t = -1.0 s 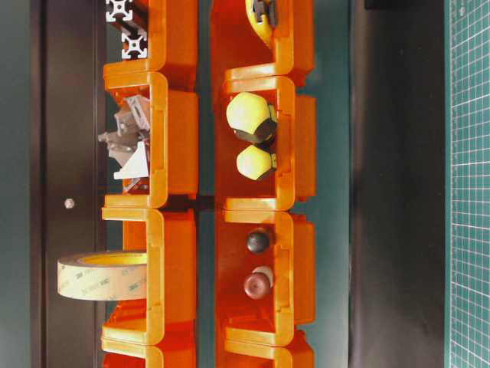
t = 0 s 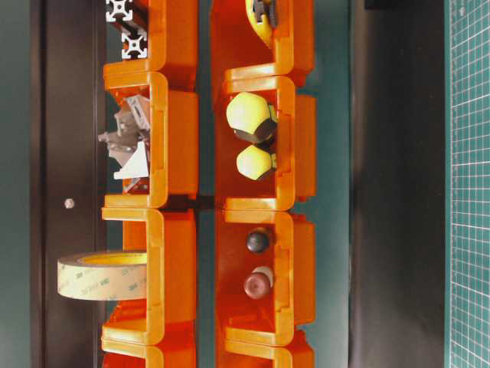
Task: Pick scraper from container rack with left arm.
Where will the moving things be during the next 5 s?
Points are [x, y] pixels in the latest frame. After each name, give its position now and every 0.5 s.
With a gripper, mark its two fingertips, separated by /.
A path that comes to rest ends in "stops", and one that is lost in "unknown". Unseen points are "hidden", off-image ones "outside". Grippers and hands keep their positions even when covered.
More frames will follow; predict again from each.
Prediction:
wooden-handled metal scraper: hidden hidden hidden hidden hidden hidden hidden [244, 324] [291, 239] [337, 155] [350, 143]

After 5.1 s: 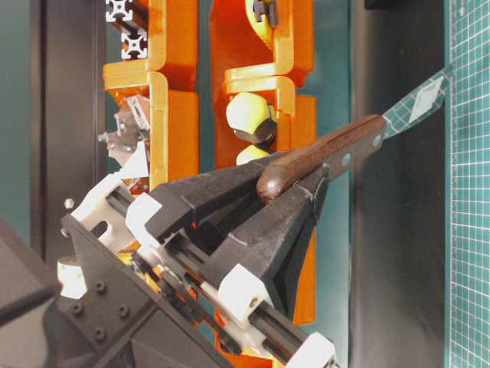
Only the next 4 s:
wooden-handled metal scraper: [351, 143] [385, 143] [405, 184] [486, 118] [482, 129] stops
black robot gripper: [292, 155]/[326, 168] [293, 153]/[339, 172] [309, 241]/[376, 243] [338, 311]/[404, 292] outside outside outside outside outside

